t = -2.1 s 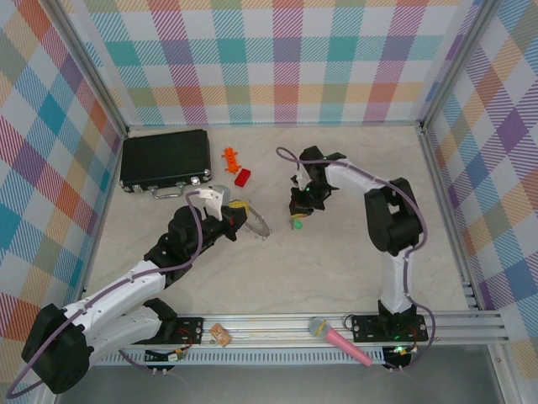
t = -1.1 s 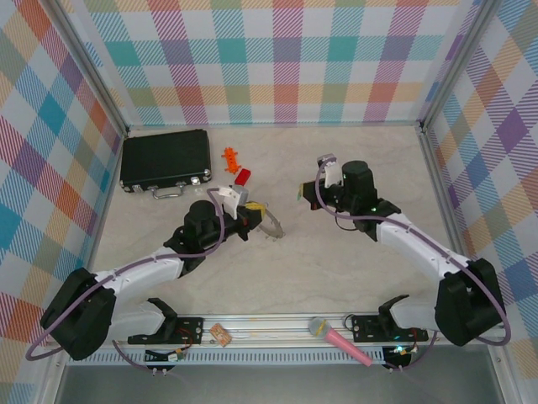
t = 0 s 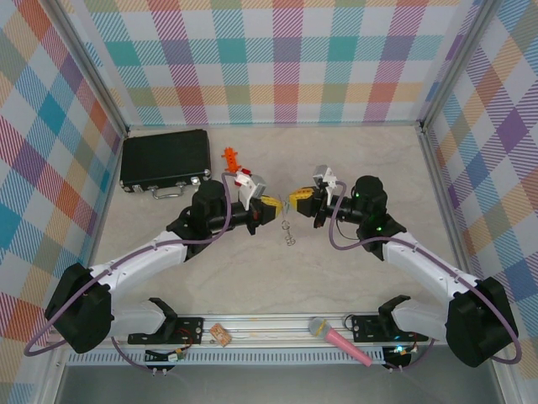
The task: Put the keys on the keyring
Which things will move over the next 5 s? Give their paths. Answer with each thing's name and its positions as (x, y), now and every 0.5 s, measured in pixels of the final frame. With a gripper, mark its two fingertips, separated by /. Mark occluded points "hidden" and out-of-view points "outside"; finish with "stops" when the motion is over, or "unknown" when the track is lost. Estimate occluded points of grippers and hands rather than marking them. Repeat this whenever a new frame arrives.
large metal keyring with small rings: (285, 220) (283, 220) (281, 220) (282, 221) (283, 224) (284, 226) (284, 226) (284, 226) (282, 226) (273, 227) (266, 237)
key with green head: (288, 205) (288, 207) (287, 208) (287, 210) (287, 210) (288, 210) (287, 210) (286, 211) (286, 211) (287, 214) (273, 227)
robot's left gripper: (282, 206)/(282, 206) (280, 209)/(280, 209) (281, 209)/(281, 209) (281, 207)/(281, 207) (281, 209)/(281, 209) (281, 209)/(281, 209) (281, 209)/(281, 209) (281, 210)/(281, 210) (279, 210)/(280, 210) (268, 215)/(268, 215) (258, 223)/(258, 223)
robot's right gripper: (290, 198)/(290, 197) (289, 199)/(289, 199) (289, 202)/(289, 202) (289, 203)/(289, 203) (288, 205)/(288, 205) (290, 203)/(290, 203) (290, 204)/(290, 204) (289, 206)/(289, 206) (288, 207)/(288, 206) (288, 209)/(288, 209) (272, 223)/(272, 223)

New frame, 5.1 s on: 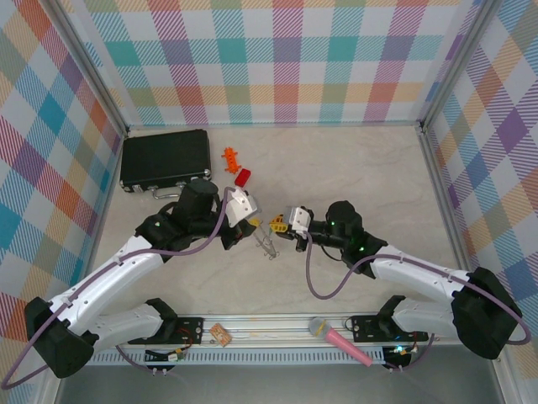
large metal keyring with small rings: (264, 239) (261, 244) (262, 245) (263, 243) (261, 242) (263, 241) (268, 238) (274, 235) (280, 231) (286, 223) (287, 218)
key with green head: (271, 230) (271, 229) (266, 232) (266, 231) (266, 231) (265, 232) (267, 231) (272, 228) (277, 225) (288, 215) (292, 212)
robot's left gripper: (258, 223)/(258, 224) (259, 230)/(259, 230) (260, 229)/(260, 229) (260, 229)/(260, 229) (259, 228)/(259, 228) (260, 227)/(260, 228) (259, 224)/(259, 224) (262, 221)/(262, 221) (269, 211)/(269, 211) (280, 205)/(281, 205) (286, 204)/(286, 204)
robot's right gripper: (271, 224)/(271, 224) (270, 223)/(270, 223) (267, 226)/(267, 226) (267, 226)/(267, 226) (266, 226)/(266, 226) (265, 228)/(265, 228) (267, 228)/(267, 228) (266, 227)/(267, 227) (275, 224)/(281, 211) (299, 205)/(305, 197) (294, 201)/(296, 197)

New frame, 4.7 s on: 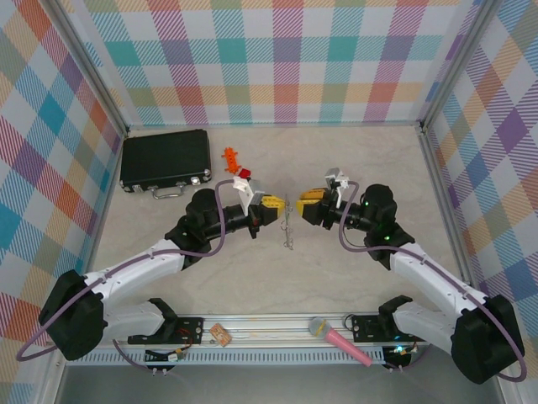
large metal keyring with small rings: (288, 220) (287, 216) (288, 221) (288, 223) (287, 223) (288, 222) (288, 218) (289, 222) (289, 228) (282, 234) (279, 236)
key with green head: (291, 210) (293, 213) (293, 213) (292, 214) (292, 216) (293, 216) (292, 217) (294, 221) (294, 226) (287, 233) (284, 235)
robot's left gripper: (283, 203)/(283, 203) (287, 205)/(287, 206) (287, 205)/(287, 206) (287, 205)/(287, 205) (286, 203)/(286, 203) (286, 202)/(286, 202) (287, 204)/(287, 204) (285, 203)/(287, 208) (276, 201)/(280, 207) (272, 215)/(274, 220) (273, 219)/(275, 225)
robot's right gripper: (296, 203)/(300, 197) (293, 201)/(294, 198) (292, 203)/(294, 198) (294, 201)/(296, 196) (291, 205)/(293, 200) (290, 207)/(291, 203) (290, 205)/(291, 204) (293, 209)/(293, 209) (294, 215)/(294, 215) (284, 225)/(284, 225) (283, 225)/(283, 225)

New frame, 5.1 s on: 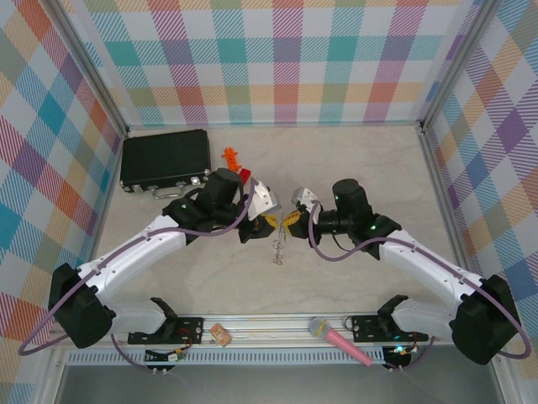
large metal keyring with small rings: (279, 237) (279, 238) (281, 237) (283, 229) (286, 218) (289, 214) (289, 215) (290, 221) (287, 227) (284, 229) (283, 230)
key with green head: (283, 235) (283, 236) (285, 233) (287, 222) (291, 212) (294, 210) (295, 211) (297, 215) (295, 222) (293, 226) (293, 227)
robot's left gripper: (274, 220)/(276, 226) (277, 225)/(277, 227) (279, 225)/(279, 225) (279, 216)/(279, 216) (287, 199)/(287, 200) (288, 198)/(288, 198) (289, 199)/(289, 199) (288, 198)/(290, 202) (285, 196)/(287, 201) (279, 212)/(281, 218) (280, 208)/(282, 215)
robot's right gripper: (283, 225)/(283, 225) (281, 226)/(281, 226) (282, 225)/(284, 219) (298, 212)/(303, 204) (295, 207)/(298, 200) (293, 200)/(294, 195) (293, 199)/(293, 199) (295, 203)/(295, 203) (293, 211)/(293, 211) (289, 216)/(289, 216) (289, 219)/(289, 219)

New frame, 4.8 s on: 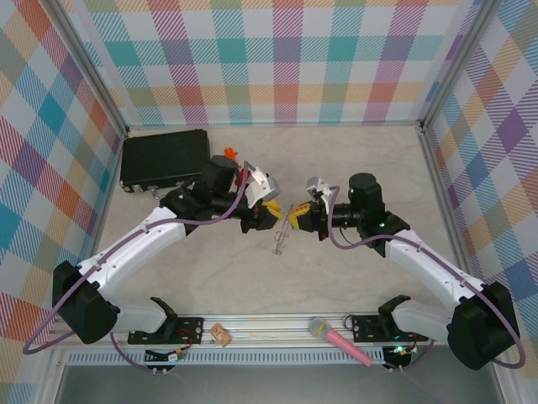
large metal keyring with small rings: (283, 228) (282, 232) (282, 237) (287, 236) (287, 225) (287, 219) (288, 220) (288, 221) (286, 220) (285, 217) (287, 212)
key with green head: (293, 226) (293, 229) (294, 229) (288, 226) (290, 214) (290, 208) (290, 210) (289, 211) (290, 210) (293, 209) (295, 208)
robot's left gripper: (279, 210)/(281, 217) (283, 211)/(284, 216) (285, 216)/(285, 217) (284, 215)/(284, 215) (283, 201)/(283, 201) (284, 199)/(284, 199) (285, 200)/(285, 201) (285, 201)/(285, 202) (285, 198)/(285, 198) (289, 192)/(289, 192) (290, 192)/(290, 193)
robot's right gripper: (289, 217)/(289, 217) (288, 219)/(288, 219) (288, 219)/(288, 219) (289, 218)/(291, 211) (295, 211)/(298, 204) (294, 206)/(296, 201) (292, 203)/(293, 199) (292, 201)/(292, 201) (292, 202)/(292, 202) (292, 200)/(293, 199) (297, 200)/(300, 195)

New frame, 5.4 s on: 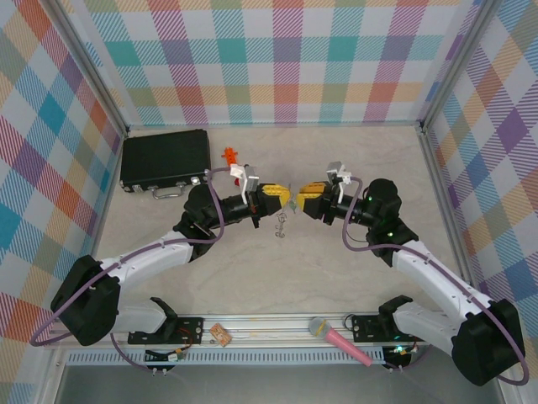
large metal keyring with small rings: (285, 210) (286, 215) (287, 215) (288, 214) (287, 213) (286, 212) (286, 214) (284, 224) (279, 234) (278, 237) (277, 240)
key with green head: (293, 205) (294, 207) (294, 207) (294, 206) (293, 207) (292, 208) (291, 211) (289, 221) (286, 229) (283, 231) (280, 233)
robot's left gripper: (289, 193)/(289, 193) (289, 192)/(289, 193) (288, 191)/(288, 192) (288, 191)/(288, 191) (288, 191)/(288, 192) (288, 192)/(288, 192) (284, 193)/(286, 196) (275, 196)/(278, 203) (270, 215)/(272, 222) (270, 217)/(272, 223) (273, 222)/(274, 224)
robot's right gripper: (297, 196)/(301, 190) (300, 192)/(303, 185) (292, 194)/(294, 189) (294, 193)/(295, 187) (291, 196)/(292, 191) (289, 197)/(289, 195) (289, 200)/(289, 200) (288, 207)/(288, 207) (283, 216)/(283, 216) (278, 222)/(278, 222) (276, 226)/(276, 226)

